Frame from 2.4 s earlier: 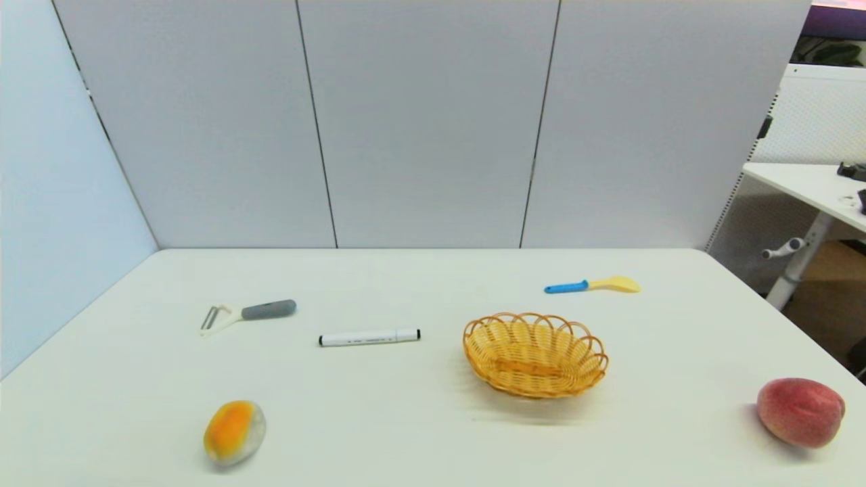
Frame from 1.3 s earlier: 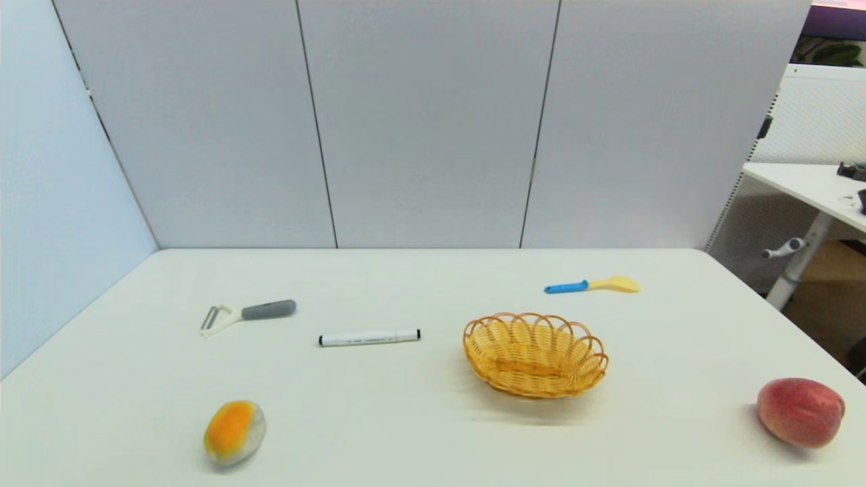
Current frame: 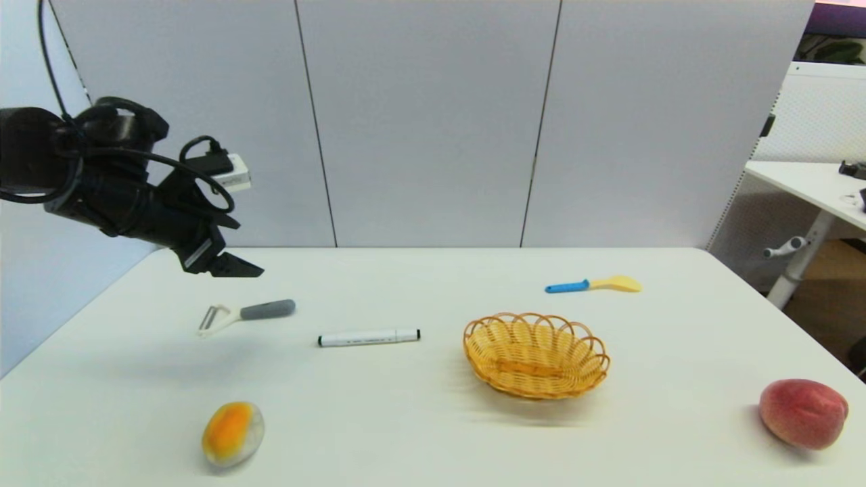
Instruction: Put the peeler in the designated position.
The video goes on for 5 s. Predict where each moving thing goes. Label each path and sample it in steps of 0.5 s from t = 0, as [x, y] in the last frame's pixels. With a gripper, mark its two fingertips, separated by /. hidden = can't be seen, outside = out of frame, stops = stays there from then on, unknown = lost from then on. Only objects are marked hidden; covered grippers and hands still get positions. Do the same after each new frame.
white peeler with gray handle: [248, 315] [248, 315] [248, 315] [248, 315] [248, 315] [248, 315] [248, 315] [248, 315] [248, 315] [255, 303] [268, 282]
robot's left gripper: [241, 227]/[262, 272] [258, 258]/[265, 302] [264, 279]/[270, 320] [262, 284]/[268, 323] [271, 288]/[276, 326] [273, 288]/[279, 325] [272, 295]/[277, 331] [274, 295]/[278, 330] [274, 295]/[279, 329] [276, 308]/[277, 315] [277, 304]/[277, 310]

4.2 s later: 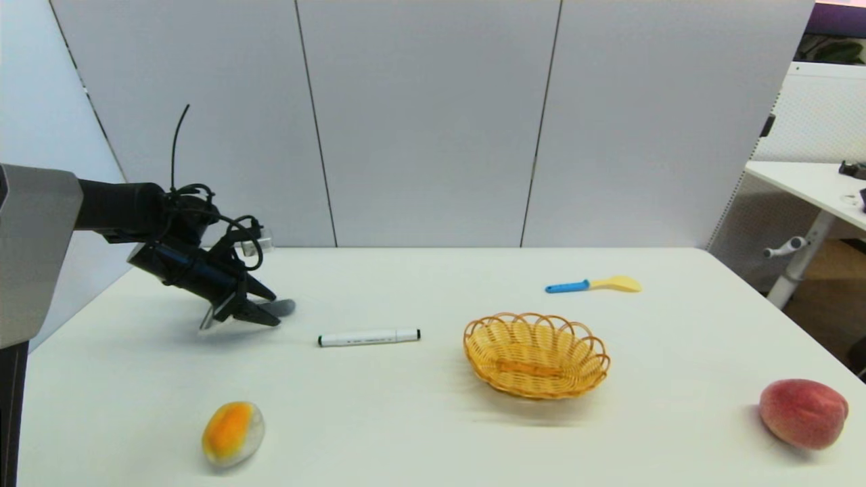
white peeler with gray handle: [248, 315] [261, 294] [274, 273] [318, 250] [408, 239] [476, 254] [494, 276] [492, 283] [490, 286] [489, 291] [484, 307]
robot's left gripper: [275, 300]/[278, 323] [277, 310]/[278, 316] [281, 278]/[282, 284] [340, 235]/[342, 243] [436, 222]/[439, 230] [501, 245]/[504, 254] [514, 265]/[517, 274] [511, 270]/[514, 279] [510, 273]/[513, 282] [510, 274]/[513, 283] [507, 260]/[518, 294]

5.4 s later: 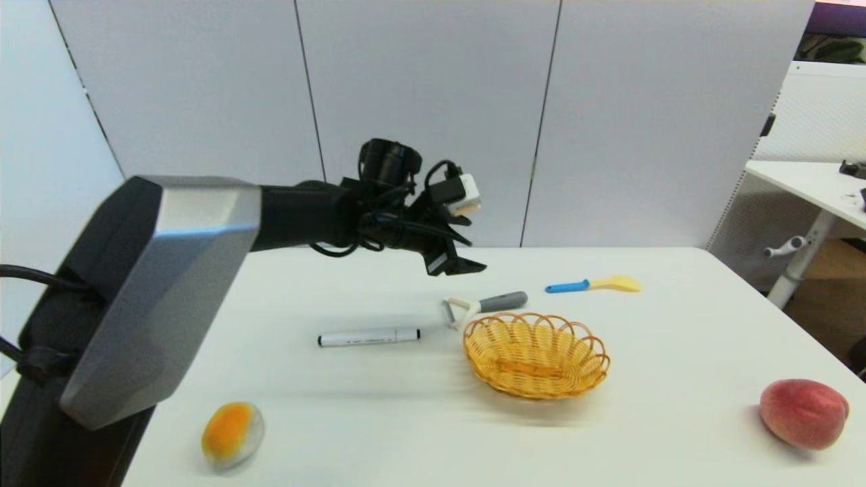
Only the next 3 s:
robot's left gripper: [475, 223]/[489, 266] [379, 177]/[404, 233] [182, 264]/[223, 365] outside/[57, 468] outside stops

